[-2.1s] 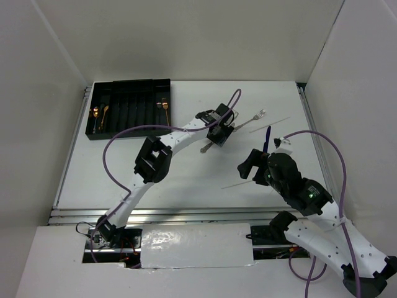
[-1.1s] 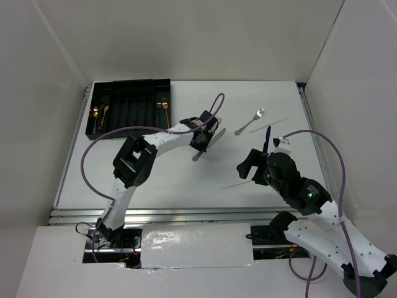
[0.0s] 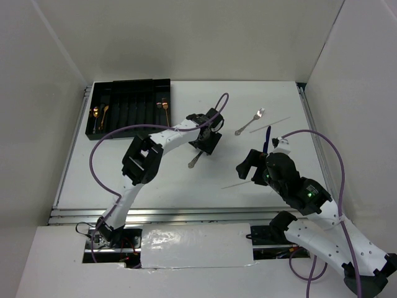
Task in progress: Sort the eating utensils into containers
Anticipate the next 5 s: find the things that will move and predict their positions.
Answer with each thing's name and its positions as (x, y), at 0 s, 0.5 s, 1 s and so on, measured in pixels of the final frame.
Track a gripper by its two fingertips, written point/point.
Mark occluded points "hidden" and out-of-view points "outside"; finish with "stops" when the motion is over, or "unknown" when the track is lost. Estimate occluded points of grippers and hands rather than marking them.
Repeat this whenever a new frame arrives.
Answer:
silver knife: (203, 149) (203, 149) (203, 149) (203, 149) (202, 148) (200, 147) (195, 147) (184, 152) (171, 145) (148, 130) (135, 112)
robot's left gripper: (196, 148)/(208, 154) (199, 150)/(206, 153) (196, 152)/(203, 155) (194, 154)/(201, 157) (197, 155)/(199, 156) (197, 151)/(199, 151) (191, 152)/(193, 153) (178, 158)/(181, 159) (168, 153)/(171, 154) (144, 142)/(146, 142) (134, 119)/(136, 119)
robot's right gripper: (237, 167)/(257, 171) (237, 167)/(257, 172) (237, 167)/(257, 171) (237, 167)/(257, 171) (237, 167)/(257, 171) (237, 167)/(257, 171) (237, 167)/(257, 171) (235, 166)/(255, 170) (234, 165)/(254, 169) (232, 165)/(252, 168) (229, 166)/(250, 169)

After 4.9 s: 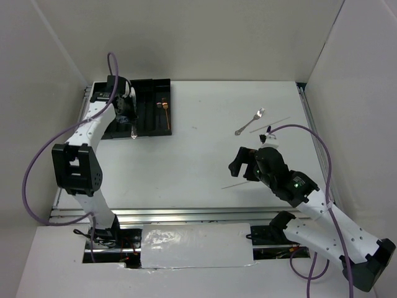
silver knife: (133, 113) (139, 109) (140, 108) (140, 116) (140, 116) (140, 116) hidden hidden hidden hidden hidden
white chopstick: (243, 183) (243, 183) (243, 183) (243, 183) (243, 183) (243, 183) (250, 175) (251, 172) (250, 171) (247, 171) (227, 167)
robot's left gripper: (133, 122)/(135, 121) (138, 117)/(140, 117) (139, 114)/(141, 114) (135, 117)/(144, 116) (154, 100)/(163, 101) (170, 147)/(180, 149) (144, 134)/(155, 134) (139, 133)/(150, 133) (141, 137)/(152, 136) (139, 137)/(150, 137) (144, 137)/(155, 137)
robot's right gripper: (230, 165)/(250, 168) (227, 165)/(247, 167) (224, 162)/(245, 164) (224, 161)/(245, 164) (235, 166)/(256, 172) (233, 185)/(252, 194) (216, 172)/(235, 178) (219, 147)/(238, 151) (238, 165)/(256, 170) (240, 169)/(246, 170) (221, 171)/(221, 171)

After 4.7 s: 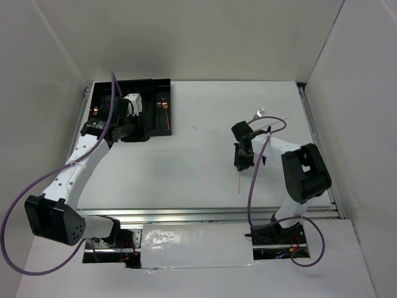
white chopstick: (239, 171) (219, 164) (205, 161) (203, 162) (188, 148) (146, 114) (120, 105) (120, 106) (120, 104) (118, 101) (123, 107)
robot's left gripper: (138, 137)/(149, 137) (163, 148)/(174, 148) (189, 156)/(199, 154) (200, 152)/(205, 150) (199, 142)/(199, 142) (144, 106)/(144, 106) (114, 97)/(114, 97) (124, 100)/(124, 100) (122, 99)/(122, 99) stops
robot's right gripper: (239, 170)/(239, 170) (213, 165)/(213, 165) (205, 162)/(205, 162) (203, 163)/(203, 163) (199, 162)/(214, 163) (236, 156)/(255, 159) (232, 161)/(250, 165) (230, 163)/(248, 167) (229, 161)/(247, 166) stops

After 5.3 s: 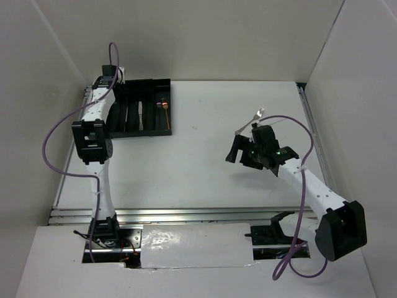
silver fork: (250, 122) (250, 122) (250, 122) (250, 122) (249, 120) (226, 134) (212, 159) stops
robot's left gripper: (120, 103)/(124, 103) (115, 98)/(119, 98) (130, 118)/(138, 117) (134, 130)/(142, 130) (131, 129)/(139, 128) (127, 131)/(135, 129) (132, 135)/(145, 132) (153, 153)/(171, 152) (198, 156)/(214, 160) (205, 160)/(218, 163) (209, 160)/(217, 162)
robot's right gripper: (227, 159)/(245, 164) (232, 152)/(251, 158) (252, 127)/(267, 137) (243, 123)/(251, 128) (245, 124)/(245, 125) (225, 135)/(225, 136) (212, 164)/(214, 164) (213, 151)/(232, 154) (249, 153)/(270, 160) (250, 155)/(271, 162) (249, 157)/(270, 164)

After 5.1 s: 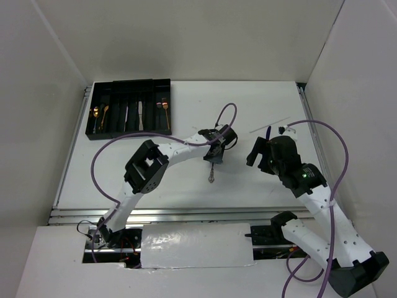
silver fork: (212, 161) (202, 142) (179, 108) (163, 104) (167, 112) stops
white chopstick: (270, 125) (270, 125) (270, 125) (270, 125) (270, 125) (270, 125) (270, 125) (270, 125) (262, 120) (232, 132) (208, 159)
robot's left gripper: (210, 160)/(215, 161) (206, 156)/(206, 156) (163, 97)/(163, 97) (162, 106)/(162, 106) (156, 109)/(168, 106) (156, 129)/(168, 128) (144, 135)/(157, 133) (139, 142)/(150, 139) (125, 140)/(137, 136) (112, 146)/(127, 140) (123, 152)/(139, 147)
robot's right gripper: (249, 157)/(270, 164) (247, 155)/(268, 162) (246, 148)/(267, 155) (249, 152)/(270, 158) (253, 152)/(273, 161) (258, 144)/(274, 155) (256, 115)/(267, 125) (253, 128)/(261, 135) (252, 130)/(253, 130) (216, 147)/(217, 148) (203, 178)/(205, 179)

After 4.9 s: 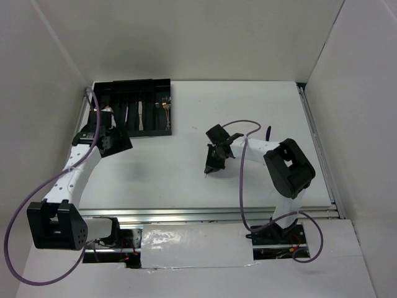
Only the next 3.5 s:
white chopstick: (210, 156) (204, 167) (204, 167) (204, 167) (204, 167) (165, 132) (129, 106) (118, 104)
robot's left gripper: (114, 152)/(130, 146) (136, 151)/(152, 147) (181, 163)/(197, 163) (200, 169)/(210, 169) (203, 168)/(203, 168) (176, 135)/(176, 135) (129, 101)/(129, 101) (117, 108)/(117, 108)
robot's right gripper: (206, 172)/(207, 172) (197, 174)/(212, 176) (243, 152)/(258, 158) (240, 164)/(256, 169) (241, 163)/(256, 169) (242, 163)/(257, 169) (239, 162)/(254, 168) (238, 164)/(253, 170)

